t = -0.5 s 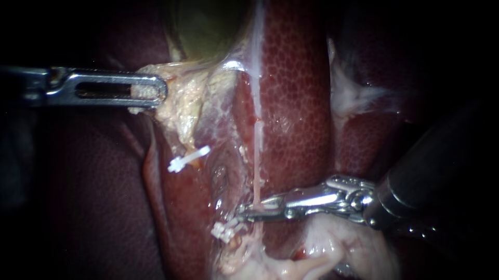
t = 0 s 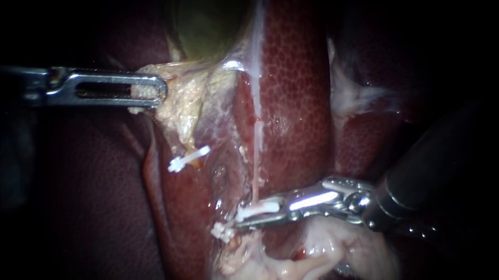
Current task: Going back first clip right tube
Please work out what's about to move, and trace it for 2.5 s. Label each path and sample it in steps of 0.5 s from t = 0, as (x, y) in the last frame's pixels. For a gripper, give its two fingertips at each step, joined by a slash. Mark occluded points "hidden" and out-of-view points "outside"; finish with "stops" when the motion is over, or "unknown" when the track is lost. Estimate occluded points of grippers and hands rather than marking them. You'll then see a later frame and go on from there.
green gallbladder with pale neck: (199, 62) (199, 62) (199, 62) (200, 64) (208, 64) (211, 62)
white surgical clip: (189, 159) (189, 159) (189, 159) (193, 161) (218, 163) (227, 163)
left gripper: (167, 91)/(163, 94) (167, 91)/(163, 94) (167, 91)/(163, 94) (172, 94)/(168, 97) (199, 107)/(194, 110) (217, 114)/(212, 117)
right gripper: (232, 226)/(242, 205) (246, 217)/(247, 180) (283, 194)/(281, 152) (306, 184)/(301, 138) stops

